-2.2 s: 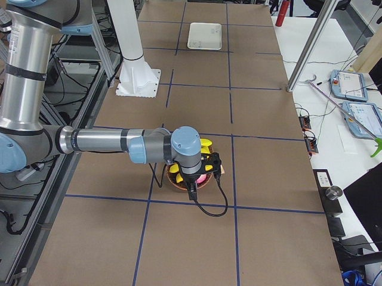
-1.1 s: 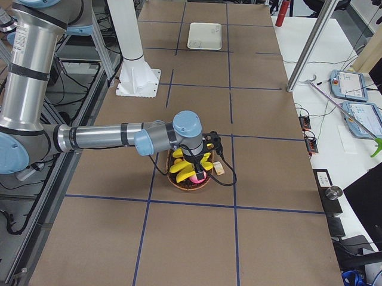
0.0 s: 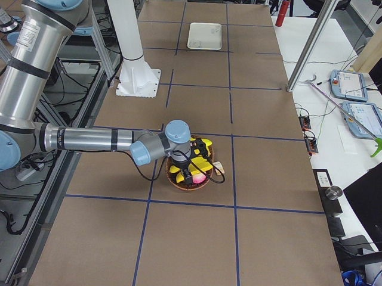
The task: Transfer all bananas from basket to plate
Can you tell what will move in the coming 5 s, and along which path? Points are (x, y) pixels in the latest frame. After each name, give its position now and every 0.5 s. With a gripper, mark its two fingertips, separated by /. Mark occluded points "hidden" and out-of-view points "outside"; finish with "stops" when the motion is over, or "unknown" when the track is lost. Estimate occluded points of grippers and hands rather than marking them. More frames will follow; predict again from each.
yellow banana: (194, 172) (194, 172) (194, 172) (194, 172) (195, 171) (196, 171) (197, 170) (198, 170) (201, 167) (211, 154) (222, 140)
robot's right gripper: (180, 166)/(187, 181) (181, 168)/(188, 182) (182, 170)/(189, 184) (182, 170)/(189, 184) (183, 171)/(189, 184) (184, 173)/(188, 183) (183, 173)/(188, 182) (185, 174)/(188, 181) (186, 174)/(189, 180) (187, 169)/(189, 177) (202, 151)/(204, 158)

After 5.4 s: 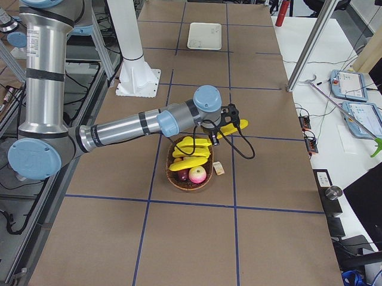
yellow banana: (232, 128) (228, 105) (224, 82) (222, 67) (222, 60) (221, 58) (220, 57) stops
robot's left gripper: outside (225, 1)/(223, 4) (224, 15)/(221, 18) (221, 25)/(220, 27) (221, 28)/(222, 29) (218, 39)/(220, 39) (217, 48)/(220, 47) (219, 53)/(222, 52) (218, 56)/(220, 55) stops
robot's right gripper: (213, 128)/(215, 135) (215, 99)/(217, 105) (209, 78)/(210, 84) (208, 70)/(209, 76) (207, 64)/(208, 70) (206, 58)/(207, 64) (205, 58)/(206, 64) stops

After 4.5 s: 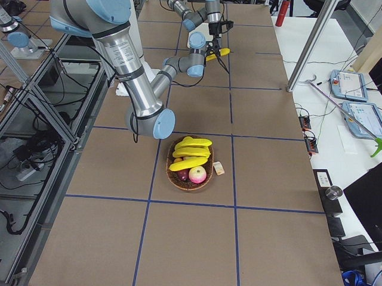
yellow banana: (218, 55) (218, 55) (218, 55) (219, 54) (226, 43) (227, 30) (218, 24) (212, 22) (210, 23) (209, 25) (209, 27)
robot's left gripper: (217, 57)/(219, 57) (218, 57)/(219, 57) (218, 57)/(219, 57) (219, 56)/(220, 56) (227, 47)/(228, 47) (229, 27)/(231, 27) (221, 22)/(222, 23) (214, 21)/(216, 23) (211, 23)/(213, 24) (210, 22)/(213, 24) (214, 14)/(217, 18)
robot's right gripper: (204, 56)/(204, 62) (204, 56)/(204, 62) (203, 51)/(205, 65) (206, 50)/(207, 65) (207, 55)/(207, 69) (209, 66)/(208, 79) (204, 81)/(206, 94) (202, 99)/(205, 112) (201, 102)/(205, 115) (202, 104)/(205, 117) (201, 112)/(204, 125)

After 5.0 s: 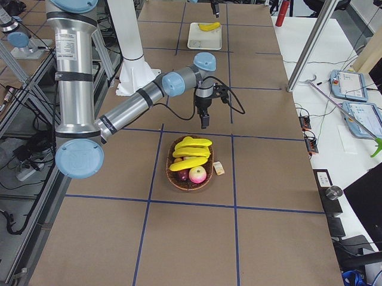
yellow banana: (188, 164) (188, 164) (188, 164) (188, 164) (188, 164) (188, 164) (189, 163) (191, 162) (201, 145) (212, 128) (222, 112)
robot's right gripper: (200, 112)/(204, 126) (188, 135)/(192, 150) (181, 149)/(185, 166) (179, 157)/(182, 174) (181, 157)/(184, 174) (181, 160)/(183, 170) (180, 161)/(182, 168) (183, 158)/(185, 166) (191, 152)/(192, 160) (205, 131)/(206, 139) (216, 110)/(218, 117)

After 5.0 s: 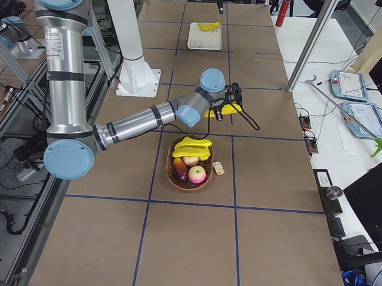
yellow banana: (223, 111) (222, 93) (221, 76) (218, 65) (214, 56) (213, 55) stops
robot's left gripper: (221, 13)/(222, 14) (227, 17)/(230, 16) (226, 30)/(231, 28) (223, 41)/(229, 38) (219, 48)/(227, 45) (216, 52)/(226, 48) (214, 56)/(223, 52) (215, 57)/(223, 54) stops
robot's right gripper: (216, 109)/(218, 116) (220, 88)/(221, 95) (215, 74)/(216, 80) (209, 62)/(210, 68) (205, 55)/(206, 61) (204, 53)/(204, 59) (203, 53)/(204, 59) (203, 53)/(204, 59) (203, 53)/(204, 59) (203, 50)/(203, 58) (204, 45)/(204, 60)

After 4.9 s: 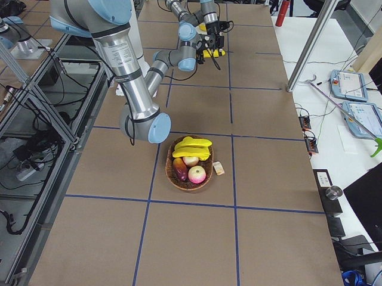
yellow banana: (213, 54) (216, 49) (219, 44) (217, 36) (212, 24) (209, 20) (209, 23) (209, 26) (210, 28) stops
robot's left gripper: (217, 58)/(221, 56) (219, 57)/(223, 56) (226, 48)/(230, 48) (220, 37)/(223, 39) (216, 25)/(218, 28) (214, 20)/(217, 22) (215, 24)/(218, 25) (217, 23)/(221, 24) (218, 24)/(221, 25) (217, 23)/(222, 25) (216, 21)/(223, 23)
robot's right gripper: (204, 45)/(204, 60) (207, 48)/(207, 63) (211, 54)/(210, 69) (214, 74)/(213, 87) (209, 92)/(212, 104) (209, 109)/(214, 122) (209, 116)/(214, 129) (208, 116)/(214, 130) (208, 116)/(214, 130) (208, 117)/(214, 130) (206, 121)/(212, 135)

